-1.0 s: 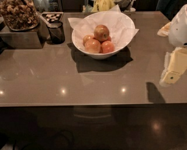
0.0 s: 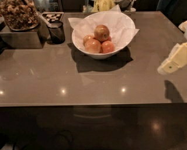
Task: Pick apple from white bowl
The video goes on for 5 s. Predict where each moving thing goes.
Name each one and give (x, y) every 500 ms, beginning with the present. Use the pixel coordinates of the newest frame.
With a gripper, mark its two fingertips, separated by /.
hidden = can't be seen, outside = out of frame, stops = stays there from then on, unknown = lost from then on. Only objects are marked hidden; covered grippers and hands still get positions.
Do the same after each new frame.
robot gripper with yellow fingers: (160, 71)/(180, 27) (156, 55)/(183, 16) (156, 53)/(183, 14) (142, 48)/(168, 16) (131, 43)/(152, 18) (124, 41)/(141, 20) (120, 40)/(135, 21) (105, 37)/(116, 18) (93, 35)/(102, 17) (93, 39)/(100, 21) (95, 44)/(104, 26)

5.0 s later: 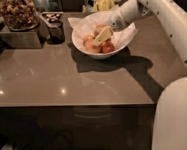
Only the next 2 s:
red-yellow apple: (102, 33) (101, 32) (102, 31) (104, 29) (105, 28)
robot gripper with yellow fingers: (95, 44)/(104, 26) (96, 43)/(102, 28) (97, 41)/(103, 27) (99, 37)/(105, 25) (100, 33)/(107, 23)

